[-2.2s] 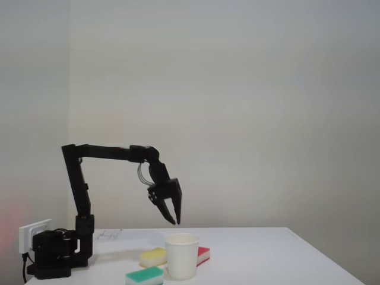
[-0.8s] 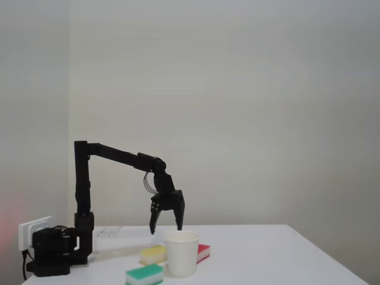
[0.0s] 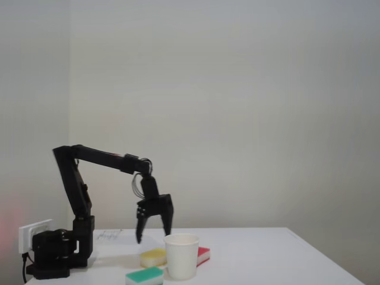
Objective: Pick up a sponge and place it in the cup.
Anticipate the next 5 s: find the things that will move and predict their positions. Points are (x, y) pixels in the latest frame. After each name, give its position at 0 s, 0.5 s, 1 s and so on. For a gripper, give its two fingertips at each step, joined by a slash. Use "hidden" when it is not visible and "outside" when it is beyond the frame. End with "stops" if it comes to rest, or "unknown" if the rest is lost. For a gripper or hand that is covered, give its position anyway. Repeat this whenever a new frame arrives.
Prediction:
yellow sponge: (155, 257) (156, 257) (161, 258) (164, 252) (162, 243) (170, 224) (179, 216) (191, 223) (188, 235) (186, 242) (186, 247)
black robot gripper: (139, 243)/(168, 239) (140, 250)/(168, 248) (151, 253)/(173, 249) (157, 245)/(171, 244) (159, 234)/(166, 237) (166, 215)/(172, 218) (174, 207)/(181, 210) (186, 215)/(193, 218) (176, 225)/(191, 223) (160, 226)/(173, 224) (144, 225)/(152, 224)

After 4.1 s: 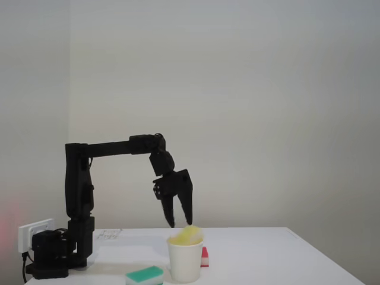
yellow sponge: (186, 237) (186, 243) (186, 248) (186, 252) stops
black robot gripper: (173, 227)/(190, 224) (157, 226)/(169, 224) (141, 224)/(148, 224) (127, 229)/(130, 230) (124, 254)/(128, 254) (128, 260)/(131, 259) (130, 255)/(134, 254) stops

